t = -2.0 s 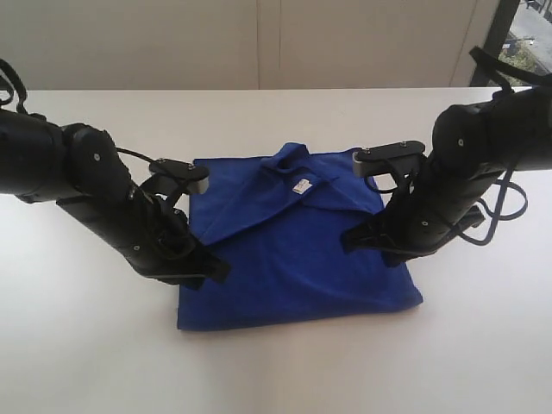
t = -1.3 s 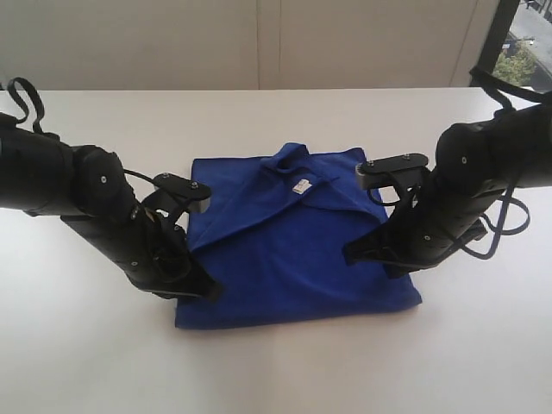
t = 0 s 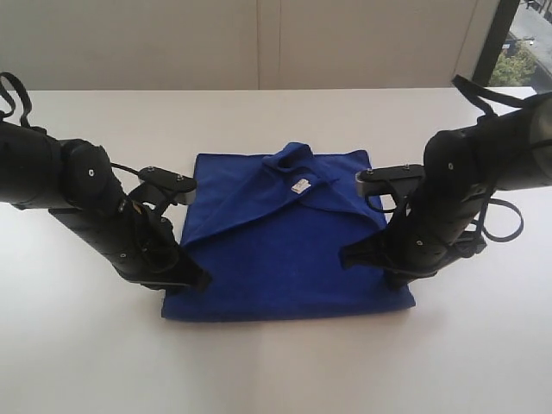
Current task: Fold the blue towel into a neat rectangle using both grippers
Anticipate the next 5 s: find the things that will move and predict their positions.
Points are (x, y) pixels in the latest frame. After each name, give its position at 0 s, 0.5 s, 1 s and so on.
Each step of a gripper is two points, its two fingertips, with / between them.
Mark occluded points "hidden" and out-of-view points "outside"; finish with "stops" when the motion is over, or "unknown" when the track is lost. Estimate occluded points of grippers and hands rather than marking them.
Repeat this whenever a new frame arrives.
robot's left gripper: (178, 291)/(181, 293) (177, 288)/(179, 289) (177, 225)/(180, 226) (176, 205)/(179, 206) (180, 194)/(183, 195) (183, 187)/(186, 188) (183, 186)/(186, 187) (207, 185)/(210, 186) (269, 163)/(283, 175) (285, 164)/(302, 187) (294, 162)/(315, 184)
robot's right gripper: (394, 290)/(394, 290) (393, 281)/(393, 281) (385, 219)/(385, 219) (352, 179)/(352, 179) (329, 180)/(342, 187) (318, 175)/(330, 183) (326, 181)/(326, 181) (324, 157)/(325, 157) (319, 161)/(320, 161) stops

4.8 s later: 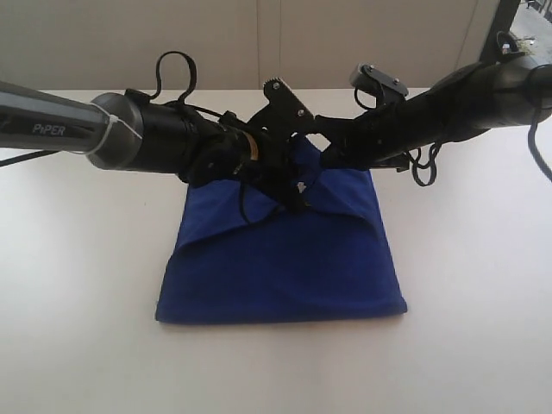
robot's left gripper: (291, 156)/(311, 178) (275, 167)/(294, 182) (290, 153)/(308, 165) (285, 171)/(309, 195) (280, 173)/(302, 197) (283, 174)/(304, 199) (279, 181)/(299, 207) (234, 176)/(253, 199) (263, 165)/(284, 186) (302, 167)/(323, 200) (304, 167)/(324, 202)
robot's right gripper: (321, 163)/(321, 163) (321, 164)/(322, 164) (321, 164)/(322, 164) (301, 168)/(301, 169) (300, 169)/(300, 169) (301, 170)/(302, 170) (304, 170)/(305, 170) (273, 189)/(273, 189) (332, 147)/(333, 147) (355, 154)/(355, 154) (358, 151)/(358, 151)

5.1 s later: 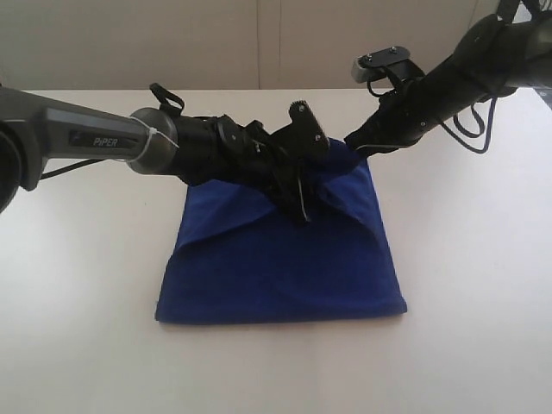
blue towel: (283, 240) (283, 240) (283, 240) (283, 240) (282, 234) (279, 225) (280, 214) (287, 230) (297, 262) (296, 261) (282, 253)
robot's left gripper: (302, 162)/(322, 195) (302, 158)/(319, 188) (304, 156)/(323, 185) (310, 171)/(313, 175) (295, 120)/(298, 123) (216, 93)/(218, 94) (197, 90)/(199, 90) (158, 139)/(161, 139) (147, 202)/(149, 203) (142, 154)/(144, 154) (138, 139)/(141, 139)
robot's right gripper: (358, 151)/(358, 151) (358, 151)/(358, 151) (358, 151)/(358, 151) (357, 152)/(358, 152) (357, 150)/(358, 150) (371, 127)/(371, 127) (408, 88)/(409, 87) (456, 125)/(457, 125) (491, 185)/(491, 184) (473, 192)/(474, 192) (439, 151)/(439, 151)

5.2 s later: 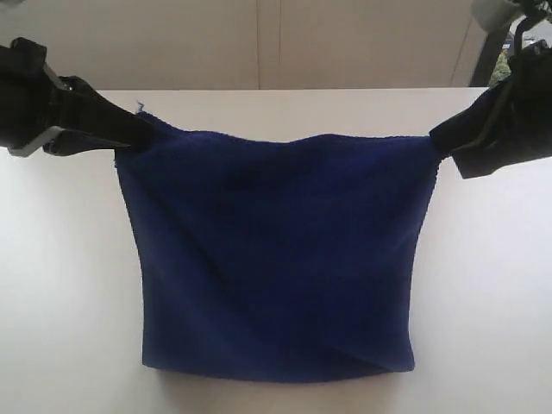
blue towel: (277, 249) (273, 241) (278, 234) (283, 215) (285, 217) (286, 213) (283, 203) (283, 219) (283, 230) stops
robot's left gripper: (142, 130)/(145, 130) (153, 125)/(156, 124) (170, 111)/(173, 110) (175, 98)/(178, 96) (183, 94)/(186, 93) (184, 99)/(187, 97) (183, 73)/(186, 72) (190, 115)/(193, 114) (193, 126)/(195, 125) (191, 144)/(193, 143) (194, 142)/(196, 141)
robot's right gripper: (436, 139)/(437, 138) (425, 135)/(425, 134) (422, 122)/(422, 122) (422, 103)/(423, 103) (420, 100)/(420, 100) (407, 97)/(407, 96) (402, 80)/(402, 80) (396, 109)/(396, 109) (388, 123)/(388, 123) (375, 135)/(375, 135) (377, 133)/(377, 132)

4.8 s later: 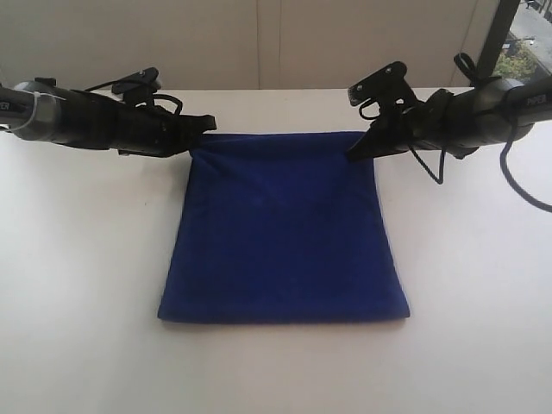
blue towel: (283, 233) (283, 233) (281, 236) (273, 224) (274, 229) stops
robot's left gripper: (194, 142)/(196, 141) (194, 146)/(197, 145) (175, 143)/(203, 138) (174, 87)/(204, 85) (182, 134)/(210, 131) (164, 150)/(187, 135) (174, 111)/(180, 106) (203, 114)/(205, 113) (211, 146)/(213, 145) (200, 163)/(202, 162) (197, 165)/(199, 164)
robot's right gripper: (376, 134)/(376, 134) (377, 133)/(377, 132) (368, 137)/(390, 126) (358, 104)/(376, 97) (354, 112)/(371, 106) (352, 116)/(369, 110) (354, 125)/(359, 124) (350, 138)/(350, 138) (349, 153)/(349, 153) stops

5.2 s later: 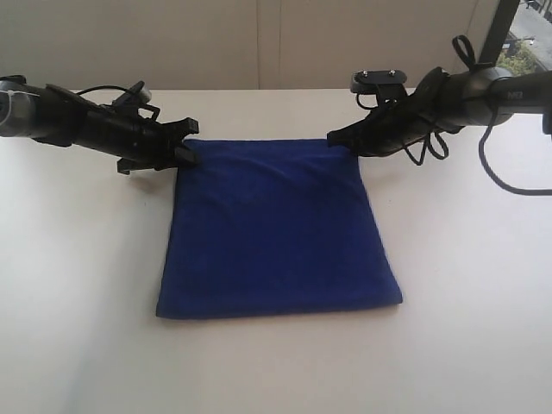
robot's left gripper: (197, 165)/(198, 164) (194, 157)/(196, 156) (188, 120)/(190, 120) (132, 180)/(135, 180) (173, 225)/(175, 226) (179, 233)/(182, 233) (180, 261)/(183, 261) (180, 271)/(183, 272) (179, 281)/(181, 281) (179, 292)/(181, 293) (178, 293)/(181, 293)
robot's right gripper: (353, 153)/(353, 153) (356, 125)/(356, 125) (363, 104)/(363, 104) (406, 160)/(406, 160) (395, 220)/(395, 220) (363, 241)/(363, 241) (356, 259)/(356, 259) (360, 276)/(361, 276) (364, 287)/(364, 287) (366, 286)/(366, 286) (387, 284)/(387, 284)

